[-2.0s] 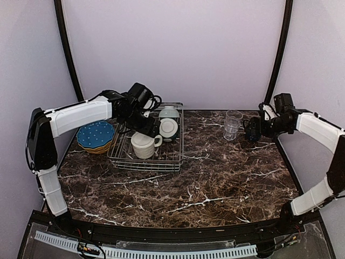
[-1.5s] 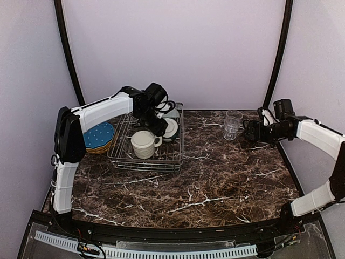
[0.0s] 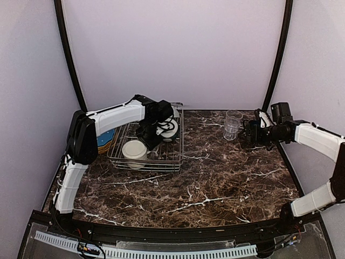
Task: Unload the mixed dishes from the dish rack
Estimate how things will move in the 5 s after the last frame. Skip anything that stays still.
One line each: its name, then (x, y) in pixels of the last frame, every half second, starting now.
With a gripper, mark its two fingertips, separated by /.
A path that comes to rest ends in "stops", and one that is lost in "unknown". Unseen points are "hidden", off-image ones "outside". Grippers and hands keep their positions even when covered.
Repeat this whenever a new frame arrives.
cream ribbed mug: (135, 154) (135, 152) (142, 145) (147, 138) (161, 140) (165, 140) (169, 135) (175, 132) (220, 130) (251, 138) (270, 152)
robot's left gripper: (145, 144)/(151, 150) (147, 144)/(150, 147) (149, 133)/(152, 135) (150, 118)/(153, 119) (161, 121)/(164, 122) (163, 121)/(166, 122) (166, 116)/(168, 116) (159, 109)/(168, 111) (148, 102)/(163, 105) (151, 109)/(165, 111) (149, 115)/(164, 117)
robot's right gripper: (238, 136)/(253, 140) (238, 133)/(253, 138) (236, 133)/(250, 137) (225, 129)/(239, 133) (179, 133)/(186, 138) (171, 134)/(171, 138) (170, 133)/(169, 134) (172, 130)/(172, 131) (211, 127)/(212, 127) (260, 147)/(261, 147) (261, 147)/(263, 148)

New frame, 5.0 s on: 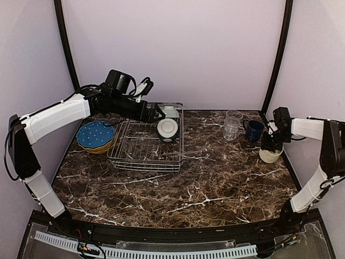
teal and white bowl: (168, 129) (168, 129) (168, 129) (168, 129) (168, 129) (168, 129) (171, 128) (171, 128) (169, 124) (171, 115) (182, 108)
robot's left gripper: (149, 115)/(164, 117) (147, 121)/(164, 124) (152, 125)/(167, 121) (153, 132)/(168, 126) (155, 134)/(169, 128) (158, 135)/(170, 128) (161, 134)/(170, 127) (162, 134)/(170, 128) (159, 130)/(167, 123) (161, 128)/(167, 121) (175, 115)/(174, 106)
robot's right gripper: (261, 147)/(263, 148) (256, 143)/(264, 146) (255, 133)/(271, 138) (254, 135)/(269, 140) (254, 134)/(269, 140) (254, 133)/(270, 139) (254, 133)/(269, 139) (254, 133)/(269, 139) (253, 132)/(268, 138) (239, 131)/(254, 136) (200, 120)/(205, 127)

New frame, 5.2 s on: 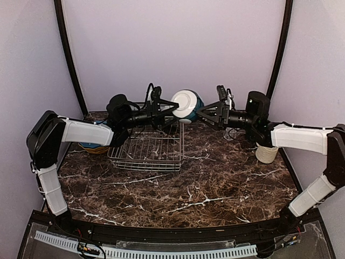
teal and white bowl: (188, 106) (189, 99) (191, 96) (193, 96) (219, 108) (249, 157) (250, 159) (246, 158) stops
robot's left gripper: (179, 115)/(177, 106) (182, 110)/(177, 99) (185, 106)/(177, 91) (185, 110)/(176, 93) (164, 119)/(168, 108) (159, 113)/(168, 107) (146, 114)/(160, 111) (146, 121)/(160, 119) (155, 120)/(169, 113) (164, 121)/(177, 112) (159, 118)/(172, 111)
robot's right gripper: (197, 112)/(199, 120) (191, 100)/(186, 105) (188, 94)/(185, 95) (189, 96)/(187, 96) (208, 108)/(209, 109) (239, 164)/(243, 163) (242, 166)/(245, 165) (233, 157)/(249, 154) (231, 142)/(250, 140) (233, 143)/(252, 141) (234, 145)/(252, 142)

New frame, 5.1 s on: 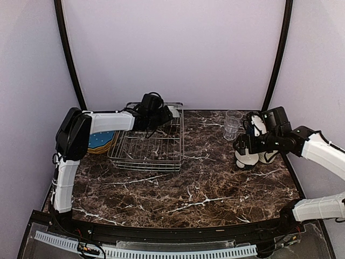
pale green bowl: (169, 112) (169, 112) (169, 112) (169, 112) (170, 112) (172, 111) (172, 111) (172, 111) (175, 110) (187, 104) (189, 107)
robot's left gripper: (159, 121)/(172, 114) (162, 116)/(174, 107) (162, 117)/(177, 107) (164, 119)/(178, 108) (166, 115)/(177, 105) (168, 112)/(175, 103) (169, 110)/(171, 104) (171, 106)/(171, 104) (172, 101)/(172, 100) (181, 94)/(181, 93) (196, 106)/(196, 106)
robot's right gripper: (234, 146)/(252, 143) (234, 148)/(253, 145) (234, 148)/(253, 146) (234, 149)/(252, 146) (233, 149)/(252, 146) (232, 150)/(250, 148) (231, 150)/(249, 148) (231, 150)/(249, 148) (231, 150)/(250, 148) (230, 143)/(249, 141) (216, 136)/(233, 135)

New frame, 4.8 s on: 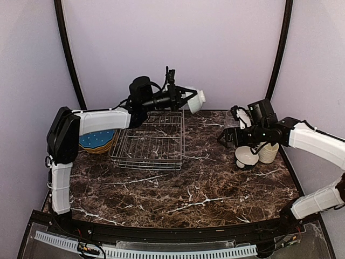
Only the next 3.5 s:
pale green bowl: (195, 100) (176, 121) (196, 143) (198, 152) (205, 151) (233, 146) (246, 148) (247, 152)
robot's left gripper: (195, 94)/(195, 93) (179, 130)/(180, 132) (195, 159)/(195, 161) (193, 166)/(193, 168) (196, 162)/(194, 170) (194, 142)/(194, 170) (173, 105)/(184, 127) (150, 95)/(164, 108)
robot's right gripper: (218, 140)/(236, 138) (219, 131)/(235, 132) (208, 126)/(223, 128) (200, 147)/(214, 144) (205, 150)/(206, 149) (233, 143)/(235, 143) (257, 152)/(258, 152) (252, 152)/(258, 153)

